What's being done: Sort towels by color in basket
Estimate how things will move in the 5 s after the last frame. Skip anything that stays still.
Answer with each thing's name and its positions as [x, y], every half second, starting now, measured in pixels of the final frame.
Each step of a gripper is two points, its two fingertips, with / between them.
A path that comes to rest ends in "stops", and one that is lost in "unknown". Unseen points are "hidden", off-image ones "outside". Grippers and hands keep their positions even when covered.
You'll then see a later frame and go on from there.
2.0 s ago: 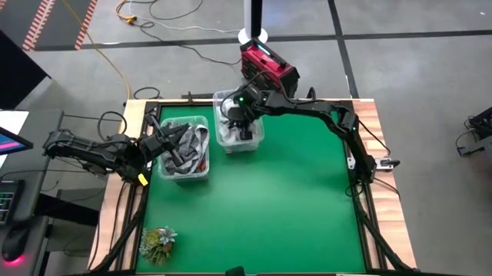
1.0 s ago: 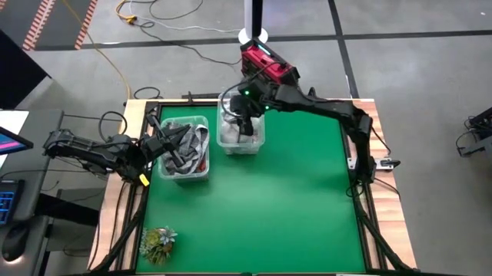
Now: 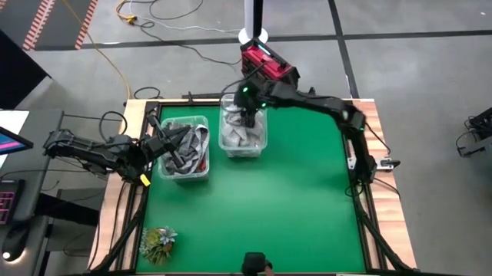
clear basket of gray towels: [184, 148] [184, 148] [184, 148] [184, 148] [184, 142] [186, 129] [188, 121] stops
robot's left gripper: [191, 127]/[191, 127] [197, 138]/[197, 138] [201, 164]/[201, 167] [187, 170]/[187, 179] [184, 162]/[183, 170] [181, 140]/[181, 148] [188, 139]/[189, 146] [189, 128]/[191, 136] [182, 125]/[185, 133] [180, 122]/[183, 131] [181, 131]/[184, 139]
robot's right gripper: [239, 112]/[241, 102] [239, 138]/[240, 127] [246, 150]/[248, 139] [248, 154]/[250, 143] [248, 154]/[250, 143] [248, 154]/[250, 143] [252, 156]/[254, 144] [267, 144]/[270, 134] [275, 132]/[279, 123] [267, 121]/[270, 114] [262, 118]/[265, 111]

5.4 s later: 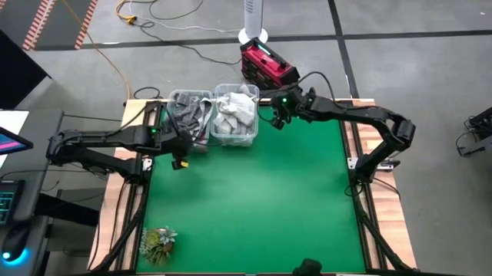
robot's left gripper: [185, 136]/[187, 144] [186, 124]/[188, 132] [183, 105]/[188, 113] [189, 112]/[192, 120] [192, 125]/[194, 133] [192, 134]/[193, 140] [190, 139]/[191, 144] [191, 154]/[191, 159] [181, 165]/[181, 166] [182, 166]/[182, 168] [183, 173]/[183, 175]
robot's right gripper: [273, 108]/[277, 102] [268, 109]/[271, 103] [265, 106]/[268, 100] [253, 111]/[256, 104] [273, 114]/[276, 107] [293, 131]/[295, 125] [309, 138]/[311, 132] [318, 141]/[320, 135] [318, 146]/[318, 141] [316, 148]/[316, 143] [313, 151]/[314, 146]

